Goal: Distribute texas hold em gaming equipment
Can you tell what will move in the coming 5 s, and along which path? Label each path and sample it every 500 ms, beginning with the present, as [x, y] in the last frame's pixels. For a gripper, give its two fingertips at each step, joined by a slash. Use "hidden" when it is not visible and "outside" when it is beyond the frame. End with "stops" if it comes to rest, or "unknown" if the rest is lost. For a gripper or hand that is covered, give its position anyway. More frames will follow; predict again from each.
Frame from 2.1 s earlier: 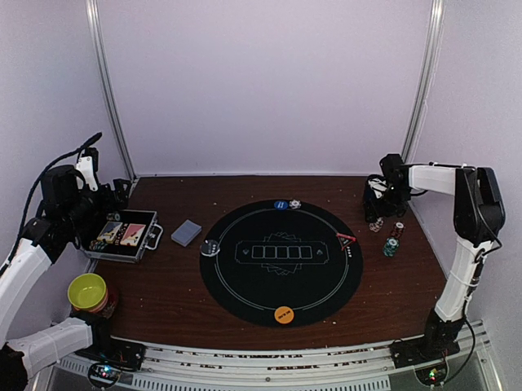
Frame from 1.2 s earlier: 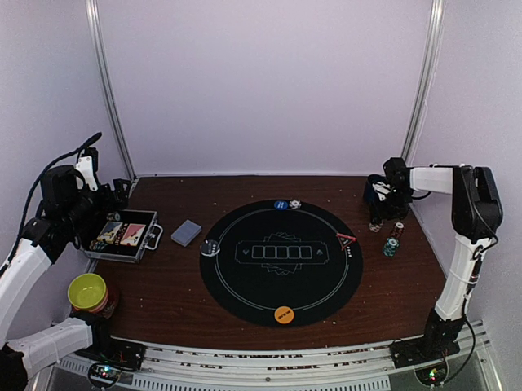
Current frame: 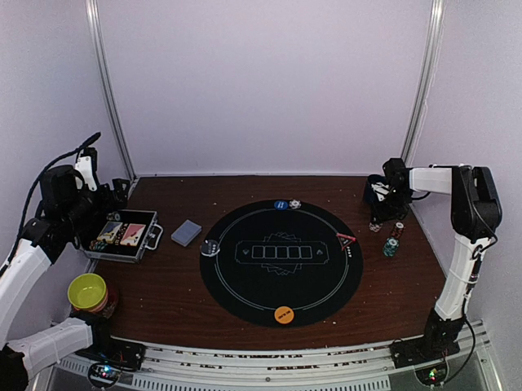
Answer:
white and blue poker chip stack: [377, 221] [375, 212] [336, 209] [277, 250] [266, 300] [265, 312] stops
right gripper: [373, 222]/[382, 218] [371, 213]/[379, 209] [333, 211]/[338, 205] [276, 255]/[278, 244] [268, 306]/[267, 293] [266, 318]/[266, 306] [264, 321]/[265, 309] [265, 325]/[265, 306] [270, 312]/[270, 292] [291, 258]/[293, 241] [332, 218]/[338, 206]

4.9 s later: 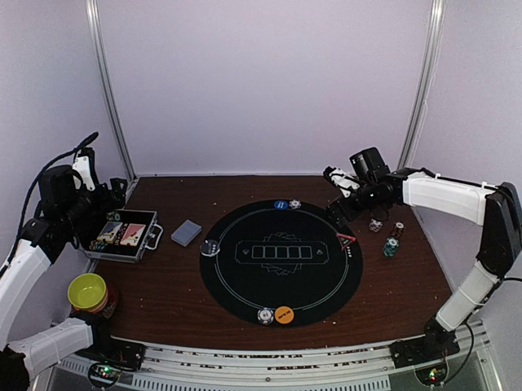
white and blue poker chip stack: [376, 223] [376, 223] [376, 223] [376, 223] [376, 223] [376, 223] [376, 223] [376, 223] [370, 214] [319, 189] [249, 210]
right gripper: [329, 220]/[334, 208] [358, 205]/[365, 195] [368, 217]/[381, 209] [370, 223]/[383, 216] [370, 226]/[383, 220] [370, 227]/[383, 221] [371, 227]/[382, 221] [372, 226]/[381, 222] [366, 216]/[374, 211] [316, 191]/[323, 185] [246, 213]/[252, 206]

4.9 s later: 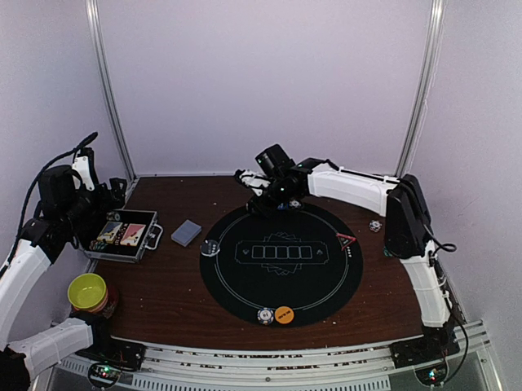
white and blue poker chip stack: [251, 209] [231, 221] [220, 230] [216, 233] stops
right gripper: [249, 212]/[254, 204] [228, 225]/[233, 217] [217, 234]/[222, 225] [214, 237]/[218, 228] [212, 239]/[217, 229] [209, 242]/[218, 228] [208, 230]/[215, 217] [215, 225]/[220, 214] [223, 234]/[226, 227] stops

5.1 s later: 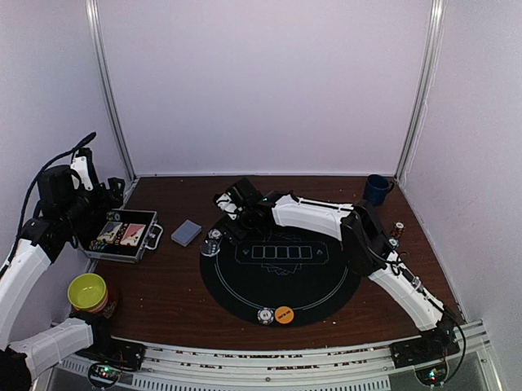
right gripper: [222, 235]/[224, 229] [221, 235]/[223, 229] [221, 234]/[224, 228] [227, 228]/[229, 222] [271, 212]/[274, 207] [331, 215]/[333, 210] [347, 218]/[350, 211] [377, 209]/[381, 199] [386, 215]/[391, 203] [386, 234]/[391, 220] [386, 246]/[393, 233]

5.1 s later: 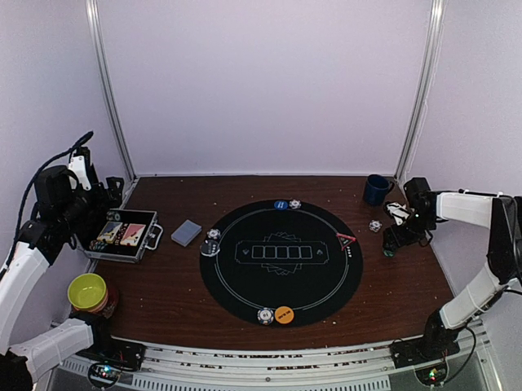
green poker chip stack: [392, 243] [392, 243] [391, 243] [388, 237] [369, 208] [332, 194] [315, 202] [308, 206] stops
right gripper: [386, 249]/[394, 236] [387, 249]/[394, 237] [388, 247]/[394, 239] [385, 241]/[390, 233] [365, 211]/[371, 204] [329, 197]/[335, 191] [312, 204]/[319, 199] [304, 208]/[312, 203] stops

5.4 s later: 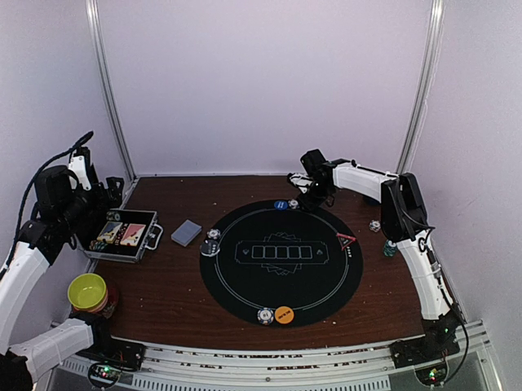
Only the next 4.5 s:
right gripper: [301, 208]/[310, 203] [300, 208]/[311, 202] [301, 208]/[313, 202] [302, 208]/[315, 202] [303, 204]/[316, 198] [323, 192]/[331, 186] [320, 203]/[325, 199] [319, 207]/[323, 204] [316, 206]/[320, 203] [315, 205]/[318, 202]

